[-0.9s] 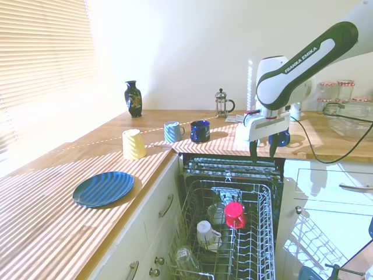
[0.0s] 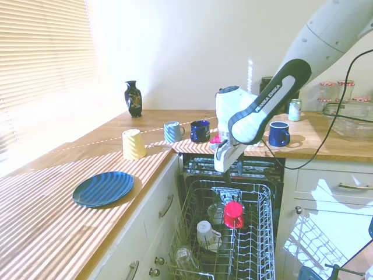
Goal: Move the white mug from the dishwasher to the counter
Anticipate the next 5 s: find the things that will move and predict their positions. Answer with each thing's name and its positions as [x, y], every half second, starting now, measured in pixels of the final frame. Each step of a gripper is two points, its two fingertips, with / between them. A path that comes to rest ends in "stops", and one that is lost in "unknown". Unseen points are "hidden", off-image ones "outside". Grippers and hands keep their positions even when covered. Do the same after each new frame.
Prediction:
white mug: [206, 234] [206, 234] [206, 234] [206, 234] [206, 234] [206, 234] [205, 233] [204, 234] [203, 235] [202, 228] [198, 201]
robot gripper: [228, 186]/[240, 174] [227, 206]/[235, 192] [225, 226]/[230, 210] [220, 238]/[223, 222] [214, 242]/[217, 226] [213, 243]/[215, 228] [214, 244]/[216, 230] [214, 244]/[216, 232] [214, 245]/[214, 235] [212, 239]/[213, 229] [209, 213]/[211, 203]

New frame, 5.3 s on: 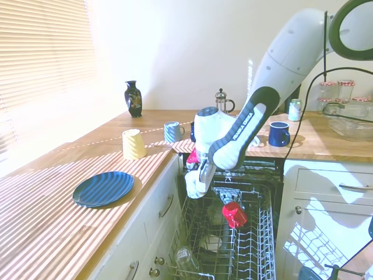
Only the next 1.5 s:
white mug: [196, 184] [205, 143] [216, 134] [222, 135]
robot gripper: [207, 197]/[210, 187] [214, 155]/[218, 149] [223, 146]/[227, 141] [229, 147]/[233, 141]

